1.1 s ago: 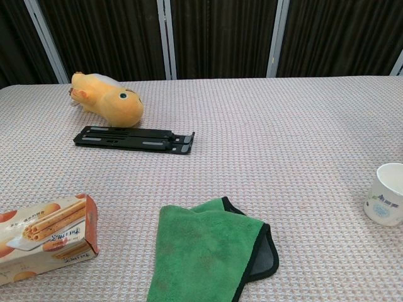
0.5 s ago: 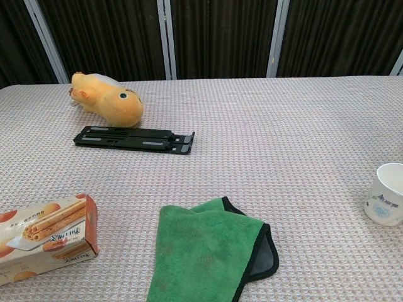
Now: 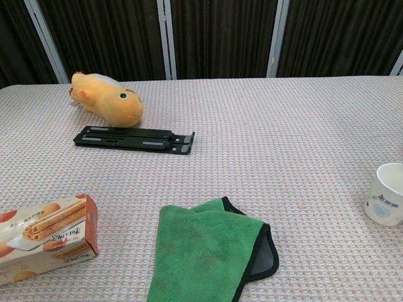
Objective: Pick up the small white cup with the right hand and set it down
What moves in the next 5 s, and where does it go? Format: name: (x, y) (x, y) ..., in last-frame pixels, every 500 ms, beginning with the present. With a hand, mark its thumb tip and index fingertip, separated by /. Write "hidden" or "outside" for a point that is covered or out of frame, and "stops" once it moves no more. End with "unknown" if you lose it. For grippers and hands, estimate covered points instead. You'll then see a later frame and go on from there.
small white paper cup: (390, 194) (390, 194) (390, 194) (391, 194) (392, 194) (387, 191) (355, 162) (344, 172) (370, 163) (377, 161) (377, 161)
right robot hand: outside (402, 169)/(378, 120) (402, 184)/(371, 141) (402, 197)/(370, 164) (402, 201)/(377, 174) (396, 197)/(379, 172) (358, 171)/(349, 141) (346, 180)/(338, 153) (380, 174)/(366, 147) (373, 178)/(347, 132) (367, 181)/(345, 139)

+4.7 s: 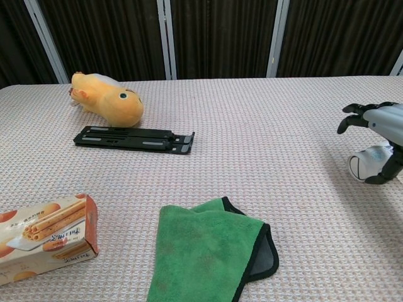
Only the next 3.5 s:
small white paper cup: (377, 162) (377, 161) (375, 159) (359, 154) (348, 166) (354, 174) (371, 178) (382, 179)
right robot hand: (365, 181)/(339, 133) (368, 181)/(350, 144) (365, 177)/(355, 150) (342, 165)/(339, 138) (330, 165)/(332, 141) (341, 169)/(344, 146) (367, 173)/(366, 137) (383, 174)/(379, 125)

